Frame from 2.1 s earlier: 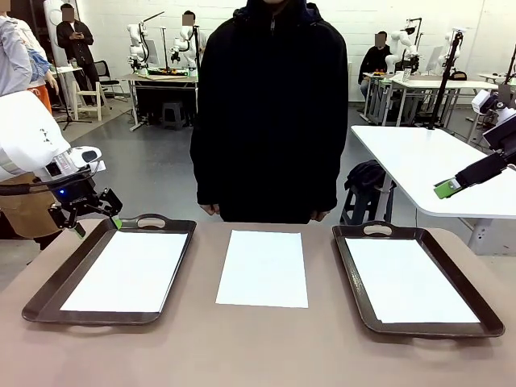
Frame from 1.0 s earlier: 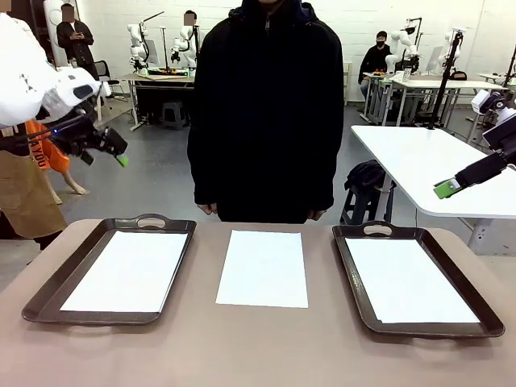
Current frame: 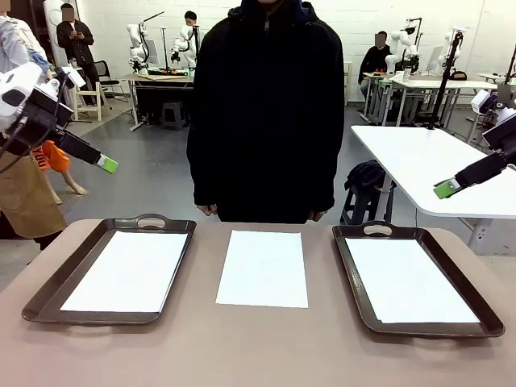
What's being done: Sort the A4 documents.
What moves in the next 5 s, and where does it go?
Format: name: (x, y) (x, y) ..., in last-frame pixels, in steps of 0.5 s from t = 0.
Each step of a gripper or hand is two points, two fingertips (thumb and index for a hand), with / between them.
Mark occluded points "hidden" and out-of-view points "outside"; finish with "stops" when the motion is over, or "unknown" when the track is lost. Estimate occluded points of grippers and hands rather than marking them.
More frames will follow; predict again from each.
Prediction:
white A4 paper sheet: (264, 268) (264, 268) (264, 268) (264, 263) (259, 240) (255, 217) (250, 206) (247, 202) (253, 202) (251, 199) (244, 199)
hand on the left: (215, 214)/(209, 215) (216, 214)/(209, 216) (221, 212)/(214, 217) (228, 216)/(222, 228) (224, 207)/(218, 215) (221, 197)/(214, 202) (221, 190)/(214, 194) (224, 185)/(218, 189) (232, 181)/(230, 183) (232, 181)/(245, 176) (227, 181)/(241, 175)
hand on the right: (310, 219)/(315, 221) (309, 219)/(315, 222) (303, 216)/(310, 222) (297, 222)/(306, 238) (288, 211)/(297, 222) (280, 200)/(288, 206) (277, 193)/(284, 198) (280, 189)/(285, 194) (285, 186)/(292, 190) (293, 187)/(300, 192) (336, 199)/(348, 207)

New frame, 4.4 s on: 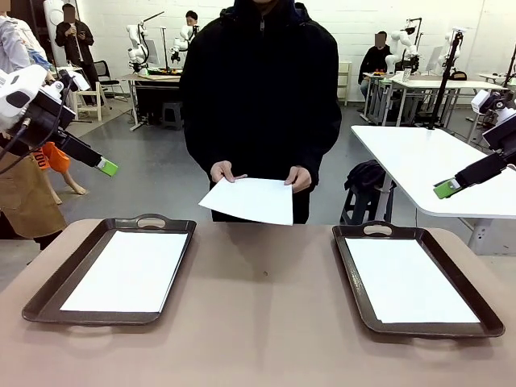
white A4 paper sheet: (252, 199) (246, 199) (239, 198) (238, 199) (242, 198) (246, 197) (249, 196) (252, 194) stops
hand on the left: (233, 181)/(246, 176) (228, 181)/(242, 175) (224, 180)/(238, 174) (225, 178)/(239, 171) (229, 176)/(243, 170) (233, 176)/(247, 169) (235, 175)/(248, 168) stops
hand on the right: (285, 185)/(290, 189) (328, 197)/(338, 204) (371, 209)/(386, 219) (390, 214)/(406, 225) (392, 214)/(409, 226) stops
robot's right gripper: (444, 193)/(437, 194) (444, 193)/(437, 194) (444, 193)/(437, 194) (444, 193)/(437, 194) (427, 203)/(414, 198) (379, 199)/(364, 183) (338, 209)/(324, 187) (311, 201)/(298, 177) (287, 212)/(277, 184) (286, 204)/(278, 176) (279, 200)/(274, 184)

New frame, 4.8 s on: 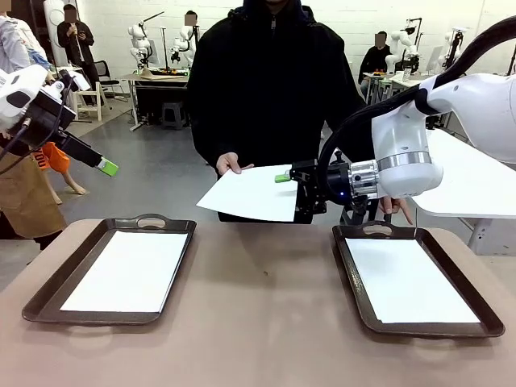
white A4 paper sheet: (255, 193) (253, 194) (252, 195) (250, 197) (260, 200) (269, 204) (265, 205) (266, 205) (277, 206) (348, 217) (380, 242)
hand on the left: (239, 173)/(253, 165) (237, 173)/(250, 167) (235, 174)/(247, 169) (232, 175)/(244, 171) (221, 198)/(230, 195) (210, 220)/(216, 219) (207, 220)/(213, 216) (210, 220)/(216, 219) stops
robot's right gripper: (282, 202)/(276, 182) (276, 195)/(274, 187) (274, 188)/(274, 188) (273, 192)/(273, 192) (274, 191)/(274, 191) (274, 191)/(274, 191) (274, 191)/(274, 191) (274, 191)/(274, 191) (287, 190)/(287, 190) (359, 200)/(359, 199) (386, 221)/(386, 220)

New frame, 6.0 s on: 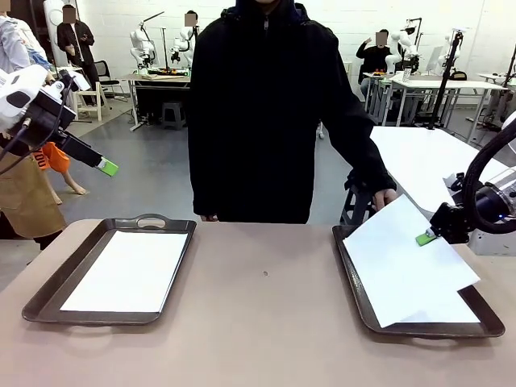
white A4 paper sheet: (406, 260) (403, 264) (404, 269) (405, 272) (404, 274) (406, 278) stops
hand on the right: (388, 210)/(403, 222) (386, 209)/(401, 221) (385, 209)/(401, 221) (386, 210)/(401, 222) (360, 211)/(371, 219) (322, 215)/(329, 217) (310, 217)/(314, 216) (311, 217)/(316, 215) (313, 216)/(318, 215) (317, 217)/(322, 215) (319, 218)/(324, 216)
robot's right gripper: (419, 244)/(419, 244) (417, 249)/(417, 249) (421, 258)/(421, 258) (421, 262)/(420, 261) (432, 264)/(417, 255) (452, 259)/(423, 247) stops

